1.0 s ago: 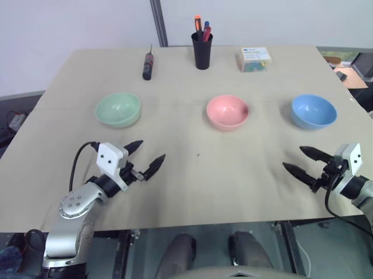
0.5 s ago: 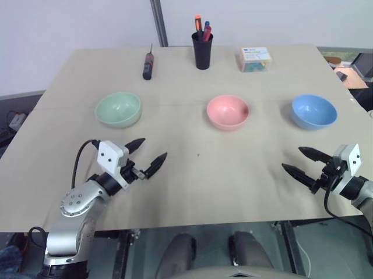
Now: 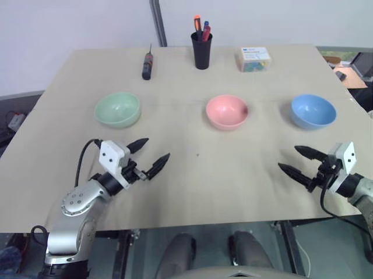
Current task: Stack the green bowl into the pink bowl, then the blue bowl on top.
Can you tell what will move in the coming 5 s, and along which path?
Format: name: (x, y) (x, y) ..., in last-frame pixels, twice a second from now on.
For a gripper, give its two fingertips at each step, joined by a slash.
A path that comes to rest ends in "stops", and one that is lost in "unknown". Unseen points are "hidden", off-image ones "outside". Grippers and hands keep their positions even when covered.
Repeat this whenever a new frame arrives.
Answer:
pink bowl: (227, 112) (227, 112) (225, 111) (224, 109) (226, 117) (227, 142) (224, 146) stops
green bowl: (117, 109) (117, 109) (117, 109) (117, 109) (117, 109) (117, 109) (117, 109) (117, 109) (119, 107) (126, 102) (133, 96)
left gripper: (149, 138)/(170, 153) (154, 131)/(174, 146) (156, 130)/(178, 145) (159, 127)/(182, 144) (162, 126)/(185, 143) (165, 123)/(186, 141) (164, 116)/(185, 131) (144, 108)/(166, 120) (128, 108)/(146, 117) (136, 107)/(150, 114) (145, 107)/(154, 112)
right gripper: (294, 146)/(278, 163) (259, 108)/(247, 131) (229, 114)/(224, 137) (222, 120)/(216, 142) (224, 130)/(220, 137) (227, 155)/(226, 167) (220, 141)/(221, 166) (233, 115)/(227, 146) (249, 104)/(240, 136) (252, 102)/(241, 133) (255, 101)/(242, 131)

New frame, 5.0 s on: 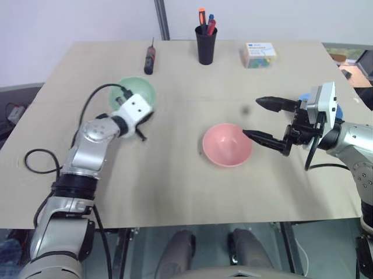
green bowl: (133, 96) (188, 117) (234, 150) (227, 145) stops
blue bowl: (314, 111) (314, 111) (314, 111) (314, 111) (314, 111) (314, 111) (316, 109) (317, 101) (284, 89) (224, 108) (226, 136)
left gripper: (145, 107)/(154, 112) (199, 121)/(201, 132) (243, 141)/(239, 161) (226, 105)/(230, 132) (196, 96)/(204, 119) (179, 92)/(188, 115) (178, 96)/(186, 120) (176, 100)/(184, 125) (173, 108)/(180, 133) (158, 123)/(164, 147) (157, 126)/(163, 151)
right gripper: (255, 101)/(242, 131) (256, 101)/(242, 132) (257, 101)/(242, 133) (263, 102)/(248, 129) (282, 99)/(264, 121) (301, 103)/(283, 116) (309, 109)/(295, 118) (304, 106)/(296, 113) (277, 101)/(267, 108) (226, 123)/(217, 134) (223, 122)/(223, 145)

